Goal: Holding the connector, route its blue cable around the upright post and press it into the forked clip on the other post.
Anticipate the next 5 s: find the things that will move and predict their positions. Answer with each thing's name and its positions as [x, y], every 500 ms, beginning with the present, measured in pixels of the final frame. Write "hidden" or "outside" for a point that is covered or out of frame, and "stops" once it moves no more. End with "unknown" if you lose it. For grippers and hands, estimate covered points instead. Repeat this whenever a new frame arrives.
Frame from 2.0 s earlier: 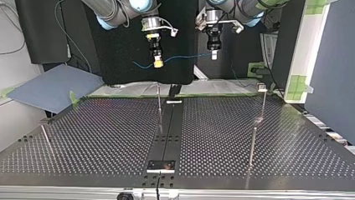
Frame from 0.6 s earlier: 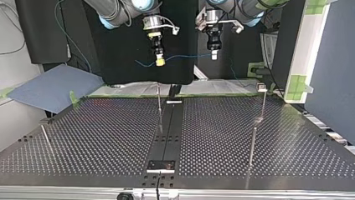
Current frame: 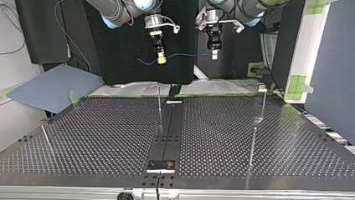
thin blue cable: [196, 55] [197, 54] [198, 54] [200, 61] [202, 70] [204, 76] [206, 85] [208, 95] [213, 108] [215, 118] [219, 127]
robot's left gripper: [214, 58] [219, 54] [220, 54] [223, 58] [230, 65] [240, 70] [251, 79] [263, 93] [279, 112] [282, 128] [291, 146]
robot's right gripper: [162, 60] [162, 59] [163, 59] [168, 69] [163, 81] [166, 89] [171, 95] [171, 106] [170, 119] [171, 122] [175, 129]

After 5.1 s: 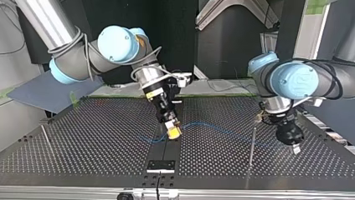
thin blue cable: [220, 129] [218, 130] [215, 131] [214, 131] [213, 126] [212, 120] [212, 115] [212, 109] [211, 105] [209, 102] [207, 100]
robot's left gripper: [295, 149] [291, 147] [272, 142] [268, 143] [259, 137] [255, 137] [254, 136] [255, 136] stops
robot's right gripper: [175, 130] [172, 130] [170, 130] [168, 129] [173, 118] [174, 108] [171, 97] [172, 85] [169, 74] [160, 66] [150, 62]

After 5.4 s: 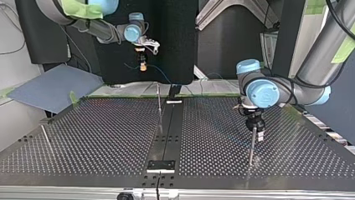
robot's left gripper: [257, 135] [258, 135] [258, 135] [259, 135] [258, 130] [271, 116] [280, 110] [293, 123] [283, 114] [256, 100] [249, 103]
robot's right gripper: [144, 66] [142, 71] [139, 69] [136, 69] [137, 69] stops

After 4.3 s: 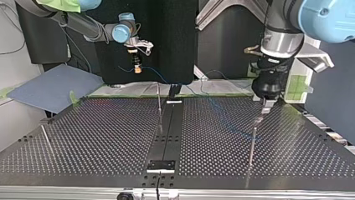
robot's left gripper: [262, 105] [247, 102] [255, 102] [267, 101] [274, 101] [274, 101] [256, 110] [234, 110] [219, 107] [207, 106] [217, 112]

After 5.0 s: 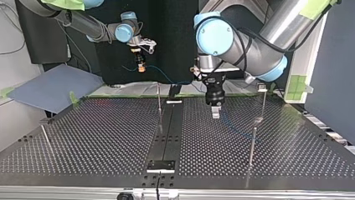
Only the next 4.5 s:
thin blue cable: [205, 95] [205, 95] [205, 95] [205, 95] [205, 95] [205, 95] [205, 95] [203, 97] [200, 97] [198, 97]
robot's left gripper: [217, 112] [213, 108] [219, 107] [217, 107] [222, 110] [223, 118] [233, 131] [227, 129] [221, 126] [213, 119]

